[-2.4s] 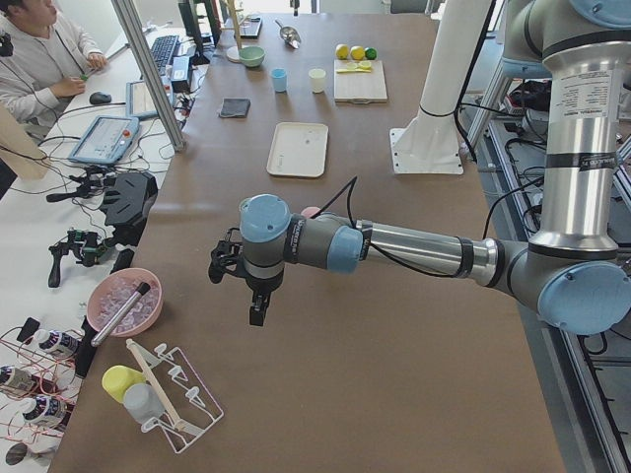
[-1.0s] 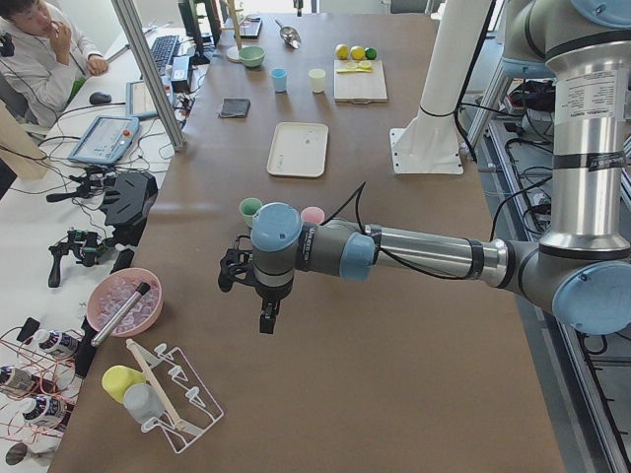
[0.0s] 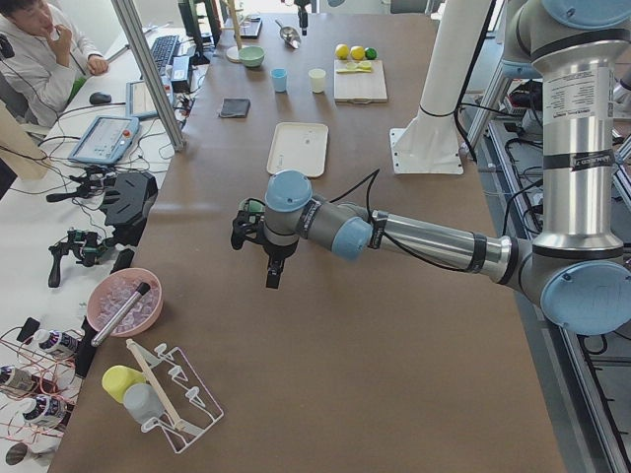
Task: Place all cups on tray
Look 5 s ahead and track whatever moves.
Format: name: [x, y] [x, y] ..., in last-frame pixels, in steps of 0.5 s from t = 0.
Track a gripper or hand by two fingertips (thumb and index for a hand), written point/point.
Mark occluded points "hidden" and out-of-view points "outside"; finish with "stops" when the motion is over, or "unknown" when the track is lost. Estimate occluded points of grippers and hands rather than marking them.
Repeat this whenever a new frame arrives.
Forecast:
pink cup: hidden hidden hidden [313, 222] [313, 222] [313, 222] [310, 202] [308, 178] [308, 160] stops
cream cup: [317, 80] [317, 80] [317, 80] [317, 83] [317, 98] [318, 113] [318, 122] hidden hidden hidden hidden
left gripper: [272, 288]/[274, 282] [279, 269]/[280, 263] [286, 251]/[287, 245] [293, 236]/[294, 230] [301, 233]/[302, 227] [309, 230]/[311, 224] [309, 208]/[310, 203] [307, 184]/[308, 179] [307, 164]/[308, 160] stops
right gripper: [304, 35]/[305, 33] [309, 50]/[309, 47] [314, 64]/[314, 61] [318, 79]/[318, 75] [318, 93]/[318, 90] [318, 108]/[318, 105] [318, 117]/[318, 114] [307, 105]/[307, 102] [288, 81]/[288, 77] [283, 76]/[283, 73] [280, 75]/[280, 72]
hand on the left: [54, 31]/[54, 25] [59, 32]/[62, 29] [64, 34]/[69, 34] [70, 39]/[77, 41] [80, 53]/[86, 57] [90, 68]/[96, 73] [93, 72]/[99, 77] stops

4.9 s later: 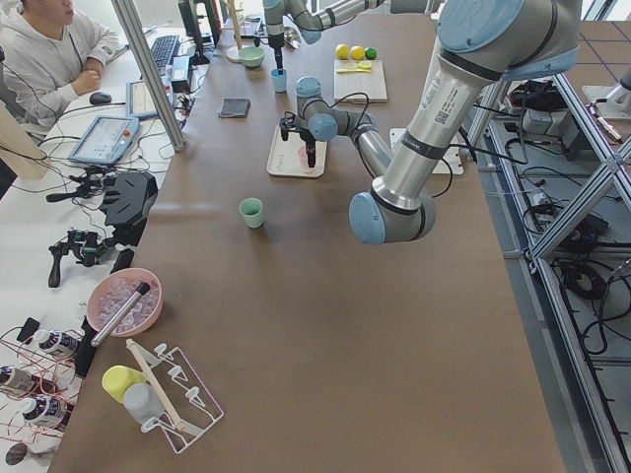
green cup: [251, 213] [251, 213] [251, 213] [251, 212] [250, 211] [252, 201] [262, 164] [268, 162] [274, 159] [280, 157] [280, 157]
blue cup: [279, 80] [279, 80] [283, 96] [288, 108] [293, 118] [297, 126] stops
left gripper: [312, 168]/[312, 161] [293, 173]/[293, 167] [261, 207]/[263, 201] [249, 216]/[252, 211] [245, 217]/[248, 212] [246, 208]/[247, 203] [256, 176]/[255, 171] [251, 186]/[248, 180] [246, 196]/[242, 190] [241, 209]/[235, 202] [233, 270]/[224, 265]
right gripper: [280, 75]/[280, 72] [279, 75]/[279, 72] [283, 92]/[283, 89] [287, 103]/[287, 100] [291, 112]/[292, 109] [293, 114]/[294, 111] [291, 93]/[291, 89] [290, 81]/[290, 77] [290, 69]/[290, 65] [290, 56]/[290, 52] [295, 40]/[295, 37]

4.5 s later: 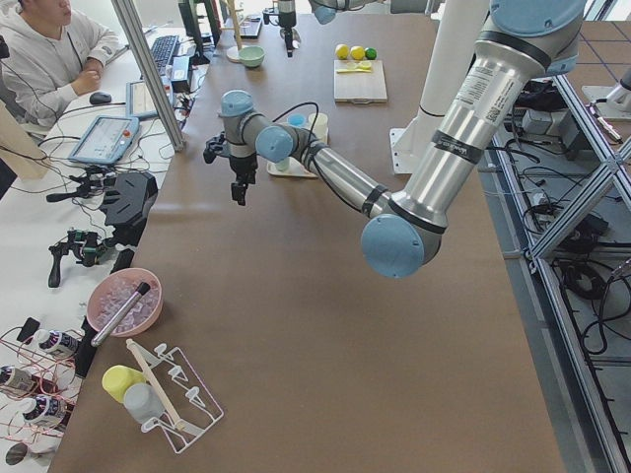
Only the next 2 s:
left gripper: [242, 206]/[236, 199] [233, 267]/[224, 261] [231, 313]/[221, 308] [243, 326]/[234, 321] [254, 339]/[247, 334]
right gripper: [290, 57]/[290, 53] [295, 41]/[295, 38] [299, 29]/[299, 26] [300, 25]/[300, 22] [301, 21]/[301, 18]

